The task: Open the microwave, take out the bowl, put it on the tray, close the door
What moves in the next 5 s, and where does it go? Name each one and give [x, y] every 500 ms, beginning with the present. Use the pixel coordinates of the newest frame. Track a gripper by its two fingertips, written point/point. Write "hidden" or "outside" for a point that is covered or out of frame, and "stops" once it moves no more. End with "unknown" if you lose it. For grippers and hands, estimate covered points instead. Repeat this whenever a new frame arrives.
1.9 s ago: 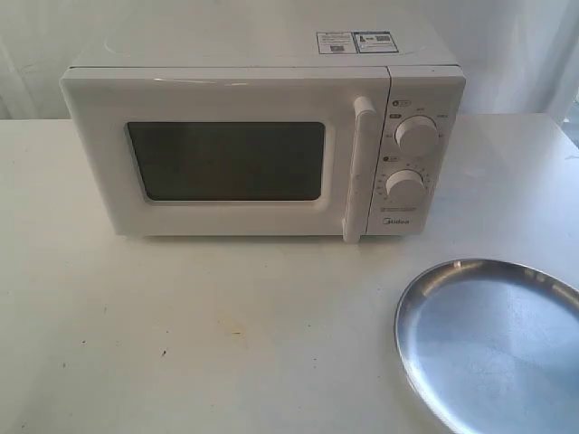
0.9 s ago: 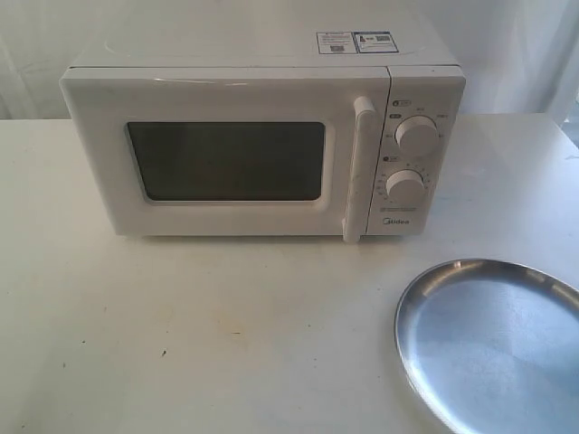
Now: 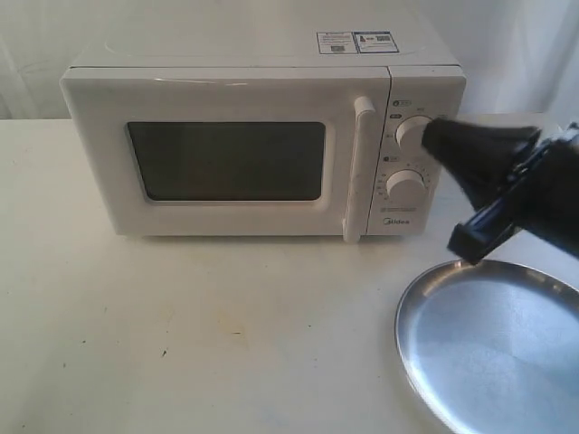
white microwave door: [228, 155] [228, 155] [228, 155] [228, 155] [228, 155] [228, 155] [227, 155] [223, 160] [216, 196] [208, 204] [202, 211]
robot's right gripper: [419, 136]/[419, 136] [365, 225]/[365, 225] [355, 198]/[378, 171] [352, 195]/[372, 172] [347, 179]/[354, 169] [345, 182]/[352, 173] [342, 185]/[348, 176] [336, 191]/[343, 181] [302, 269]/[303, 253] [306, 288]/[310, 248] [308, 264]/[312, 223]

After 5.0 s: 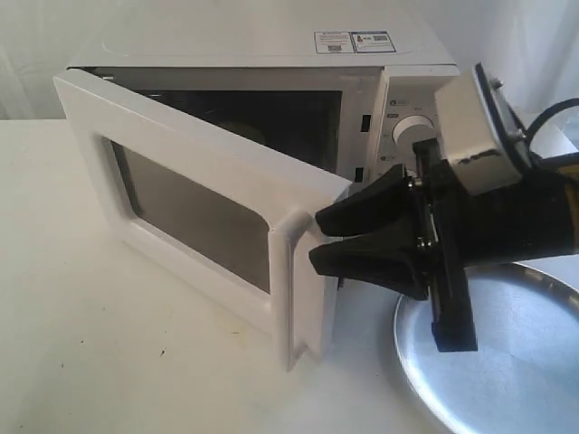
white microwave door: [202, 211] [206, 208] [195, 216] [153, 247] [105, 260] [95, 262] [102, 262] stops
cream bowl: [221, 155] hidden hidden [221, 155] [221, 155] [221, 155] [221, 150] [224, 143] [263, 155] [388, 224] [512, 302]
robot's right gripper: [308, 264]/[312, 223] [340, 91]/[340, 91] [345, 200]/[345, 199] [294, 252]/[294, 251] [261, 214]/[261, 214] [196, 219]/[214, 176] [203, 212]/[212, 174] [203, 194]/[204, 191] [217, 188]/[219, 185] [332, 272]/[335, 269] [479, 352]/[484, 349]

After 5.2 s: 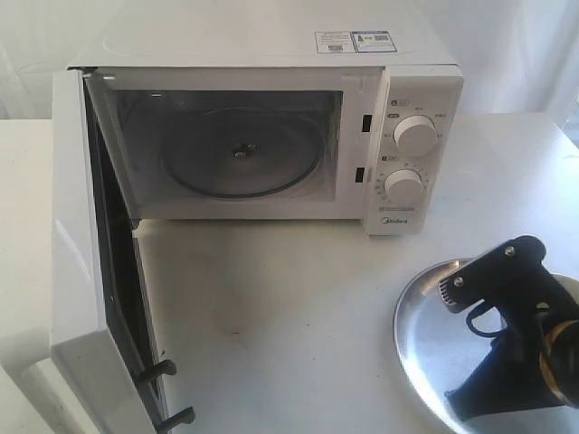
white microwave door: [102, 262] [100, 262] [101, 262] [102, 262] [102, 262] [102, 262] [102, 262] [201, 176] [226, 155] stops
cream bowl: [536, 321] [522, 328] [518, 337] stops
robot's right gripper: [501, 351]/[505, 349] [480, 356]/[484, 354] [445, 364]/[473, 344] [346, 265]/[348, 263] [180, 224]/[181, 224] outside outside [394, 50]/[394, 50] [136, 123]/[137, 122] [329, 175]/[329, 175] outside

